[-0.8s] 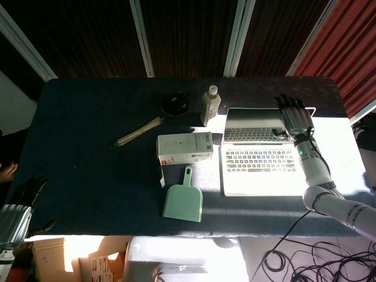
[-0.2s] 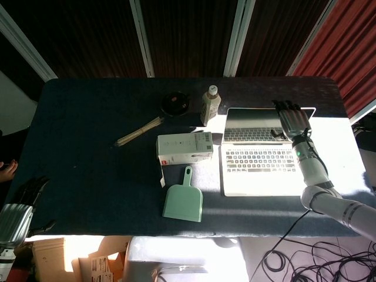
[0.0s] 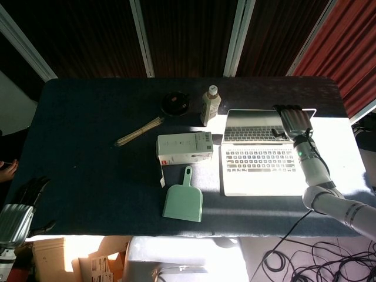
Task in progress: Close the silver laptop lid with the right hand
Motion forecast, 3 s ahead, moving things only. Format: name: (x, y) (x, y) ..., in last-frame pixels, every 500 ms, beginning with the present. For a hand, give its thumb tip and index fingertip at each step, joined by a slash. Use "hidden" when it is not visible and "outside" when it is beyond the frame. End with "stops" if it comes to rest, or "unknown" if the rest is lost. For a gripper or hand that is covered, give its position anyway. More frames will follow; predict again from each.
silver laptop: (266, 152) (266, 160) (267, 171) (267, 179) stops
right robot hand: (273, 129)/(274, 106) (274, 143)/(271, 123) (278, 167)/(272, 143) (282, 189)/(272, 162) (280, 202)/(270, 175) (278, 209)/(270, 184) (277, 210)/(270, 184)

